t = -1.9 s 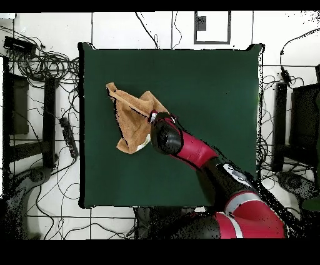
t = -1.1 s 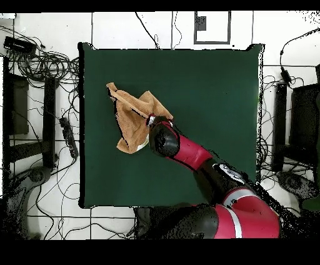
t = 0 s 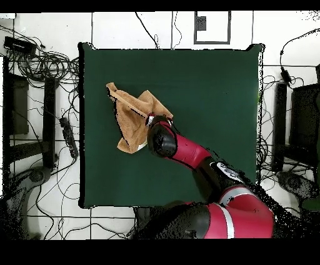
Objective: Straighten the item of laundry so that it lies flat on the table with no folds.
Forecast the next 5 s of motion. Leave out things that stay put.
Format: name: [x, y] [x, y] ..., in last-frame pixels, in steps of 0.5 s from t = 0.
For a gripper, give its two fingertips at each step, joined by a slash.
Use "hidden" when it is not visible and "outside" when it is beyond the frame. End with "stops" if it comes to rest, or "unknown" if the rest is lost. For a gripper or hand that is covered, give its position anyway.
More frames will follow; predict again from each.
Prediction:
tan towel: [139, 118] [139, 116] [142, 114] [144, 112] stops
gripper: [153, 112]/[162, 115] [160, 111]/[160, 111] [161, 108]/[161, 108] [169, 103]/[169, 103] [186, 85]/[186, 85] [203, 69]/[203, 69] [211, 69]/[216, 70] [206, 74]/[217, 75] [192, 84]/[203, 85] [183, 87]/[194, 89] [177, 84]/[188, 87]

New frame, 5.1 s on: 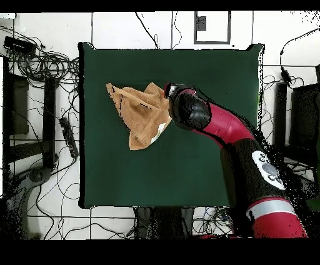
gripper: [173, 83]/[183, 86] [164, 85]/[174, 87] [158, 88]/[167, 90] [155, 95]/[163, 98] [158, 92]/[166, 95] [168, 87]/[178, 89] [180, 78]/[191, 81] [188, 80]/[199, 83] [189, 81]/[199, 84] [185, 81]/[195, 84] [180, 84]/[190, 87]

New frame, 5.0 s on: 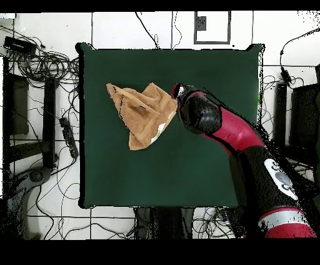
gripper: [180, 84]/[190, 87] [175, 83]/[184, 86] [166, 85]/[176, 88] [162, 90]/[170, 94] [165, 86]/[173, 89] [166, 83]/[174, 87] [172, 84]/[180, 88] [182, 91]/[191, 94] [185, 93]/[194, 97] [185, 96]/[194, 99] [182, 100]/[191, 104]

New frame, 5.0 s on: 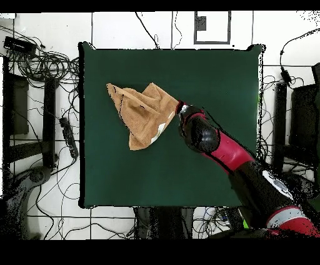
tan towel: [145, 112] [145, 112] [145, 112] [145, 112] [145, 112] [145, 112] [144, 112] [144, 112] [143, 111] [141, 107] [141, 102]
gripper: [184, 98]/[192, 102] [179, 104]/[187, 108] [177, 111]/[185, 115] [173, 113]/[180, 117] [168, 114]/[176, 117] [168, 112]/[176, 115] [160, 115]/[167, 119] [155, 117]/[162, 120] [155, 115]/[162, 119] [156, 110]/[156, 110] [154, 105]/[154, 105]

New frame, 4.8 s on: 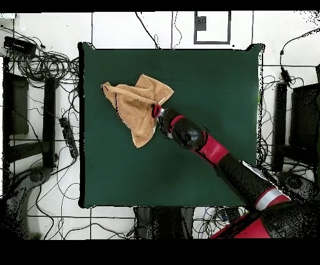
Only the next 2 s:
tan towel: [139, 105] [144, 97] [153, 85] [169, 71] [181, 67]
gripper: [154, 105]/[154, 105] [158, 97]/[158, 97] [174, 80]/[174, 80] [196, 63]/[196, 63] [211, 58]/[211, 58]

